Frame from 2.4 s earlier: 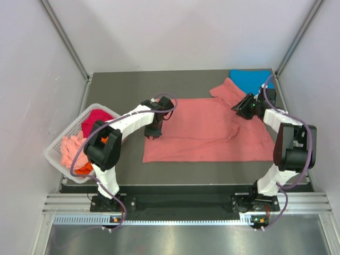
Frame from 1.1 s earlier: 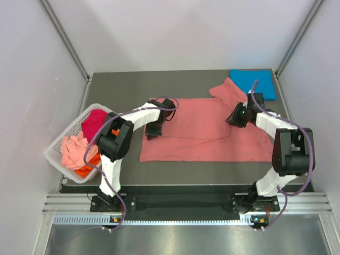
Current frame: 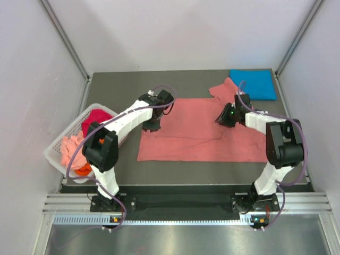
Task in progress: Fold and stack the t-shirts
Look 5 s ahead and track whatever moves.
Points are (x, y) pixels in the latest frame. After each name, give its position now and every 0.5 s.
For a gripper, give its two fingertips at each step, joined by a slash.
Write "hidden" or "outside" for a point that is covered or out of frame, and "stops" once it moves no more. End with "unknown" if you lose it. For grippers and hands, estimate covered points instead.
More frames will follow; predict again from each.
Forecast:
robot's left gripper: (146, 131)/(150, 131) (154, 142)/(157, 142) (153, 152)/(155, 152) (152, 153)/(154, 153) (149, 151)/(152, 151) (146, 147)/(151, 147) (139, 157)/(145, 157) (143, 161)/(143, 161) (143, 162)/(143, 162) (139, 166)/(139, 166) (139, 167)/(139, 167)
robot's right gripper: (216, 121)/(219, 123) (235, 116)/(238, 118) (267, 152)/(267, 152) (271, 156)/(271, 156) (280, 157)/(280, 157) (258, 139)/(259, 141) (260, 139)/(261, 141) (269, 144)/(271, 147) (276, 152)/(279, 157) (273, 161)/(276, 165) (276, 164)/(276, 164)

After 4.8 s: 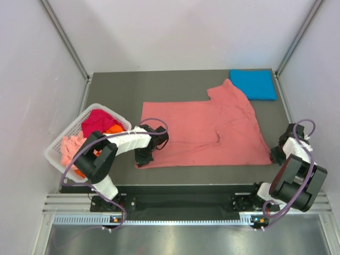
robot's left gripper: (139, 166)/(139, 166) (137, 169)/(139, 169) (146, 141)/(152, 140) (138, 111)/(144, 109) (140, 106)/(145, 105) (143, 104)/(148, 103) (144, 103)/(147, 102) (144, 103)/(148, 103) (145, 104)/(149, 104) (147, 104)/(147, 104) (146, 108)/(146, 108)
robot's right gripper: (274, 162)/(274, 162) (279, 167)/(279, 167) (285, 146)/(290, 155) (249, 91)/(256, 96) (235, 79)/(241, 81) (229, 81)/(235, 82) (229, 84)/(232, 84) (229, 84)/(229, 84) (229, 83)/(229, 83) (230, 85)/(230, 85) (237, 85)/(237, 85)

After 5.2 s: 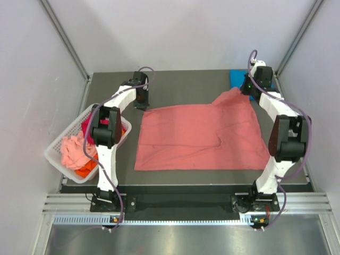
salmon pink t-shirt: (207, 137) (205, 139) (205, 142) (205, 145) stops
robot's left gripper: (145, 110)/(145, 110) (143, 111)/(143, 111) (147, 111)/(147, 111) (144, 120)/(144, 120) (142, 123)/(142, 123) (141, 131)/(141, 131) (137, 123)/(142, 122) (150, 137)/(155, 138) (141, 140)/(146, 141) (142, 141)/(144, 141) (143, 140)/(143, 140)
robot's right gripper: (241, 89)/(241, 89) (251, 98)/(251, 98) (258, 110)/(258, 110) (262, 121)/(262, 121) (265, 129)/(265, 129) (262, 142)/(262, 143) (255, 134)/(258, 136) (228, 134)/(231, 135) (226, 135)/(230, 136) (226, 138)/(231, 139) (228, 140)/(228, 140)

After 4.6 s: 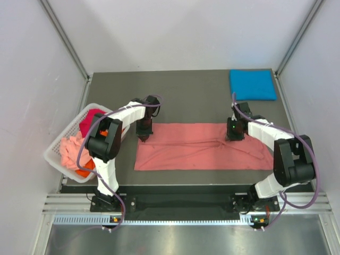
robot's left gripper: (143, 141)/(143, 141) (143, 137)/(143, 137) (141, 137)/(141, 137) (141, 140)/(141, 140) (141, 140)/(141, 140) (141, 138)/(141, 138) (140, 137)/(140, 137) (139, 141)/(139, 141) (140, 133)/(143, 133) (146, 132)/(149, 132) (144, 138)/(147, 138)
robot's right gripper: (226, 139)/(230, 139) (229, 138)/(229, 138) (228, 142)/(228, 142) (230, 141)/(234, 143) (234, 145)/(237, 146) (238, 143)/(238, 143) (238, 142)/(238, 142) (238, 148)/(238, 148) (237, 137)/(242, 138) (234, 135)/(239, 135) (235, 131)/(240, 131)

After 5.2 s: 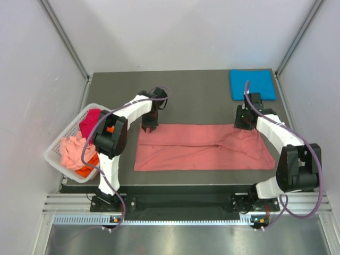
salmon pink t-shirt: (203, 147) (203, 147) (203, 147) (203, 147) (201, 142) (200, 138) stops
robot's left gripper: (146, 131)/(149, 132) (142, 121)/(146, 121) (140, 125)/(144, 125) (143, 125)/(143, 125) (140, 121)/(140, 121) (137, 118)/(137, 118) (138, 114)/(141, 114) (191, 114)/(193, 114) (212, 121)/(215, 121) (222, 122)/(224, 122) (224, 126)/(226, 126)
robot's right gripper: (236, 126)/(241, 127) (252, 117)/(258, 119) (254, 121)/(260, 123) (251, 121)/(254, 122) (250, 118)/(250, 118) (249, 111)/(249, 111) (254, 107)/(259, 110) (252, 121)/(257, 124) (242, 125)/(247, 128) stops

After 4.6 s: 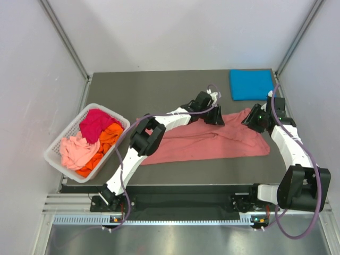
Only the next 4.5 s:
robot's left gripper: (222, 124)/(224, 125) (225, 126)/(226, 126) (223, 131)/(224, 131) (226, 133)/(226, 133) (224, 139)/(224, 139) (221, 141)/(221, 141) (220, 142)/(220, 142) stops
robot's right gripper: (243, 123)/(248, 126) (243, 123)/(248, 126) (251, 130)/(257, 134) (255, 135)/(260, 140) (252, 138)/(257, 143) (252, 134)/(256, 137) (251, 114)/(254, 116) (247, 117)/(251, 119) (250, 116)/(250, 116) (252, 126)/(252, 126)

